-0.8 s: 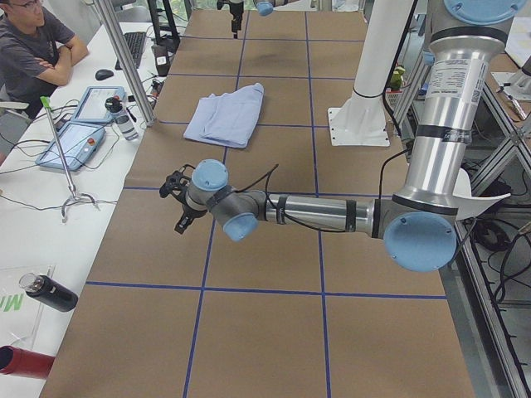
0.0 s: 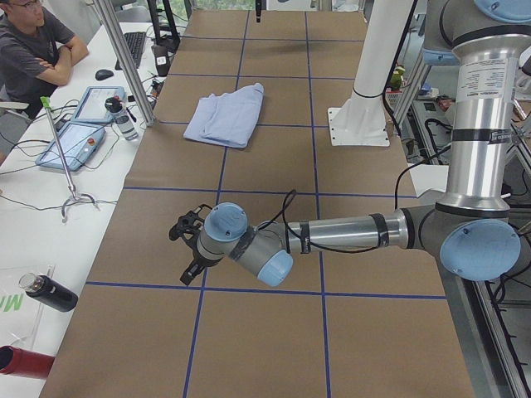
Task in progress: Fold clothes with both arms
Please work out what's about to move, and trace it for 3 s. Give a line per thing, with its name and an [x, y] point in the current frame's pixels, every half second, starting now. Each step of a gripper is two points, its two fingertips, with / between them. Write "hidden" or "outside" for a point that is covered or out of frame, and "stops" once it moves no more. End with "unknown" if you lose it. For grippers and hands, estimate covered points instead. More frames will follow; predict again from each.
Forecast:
robot's left gripper: [190, 277]/[210, 255] [192, 285]/[211, 260] [197, 277]/[213, 251] [202, 280]/[217, 253] [201, 276]/[217, 250] [204, 276]/[219, 250] [207, 275]/[222, 249]

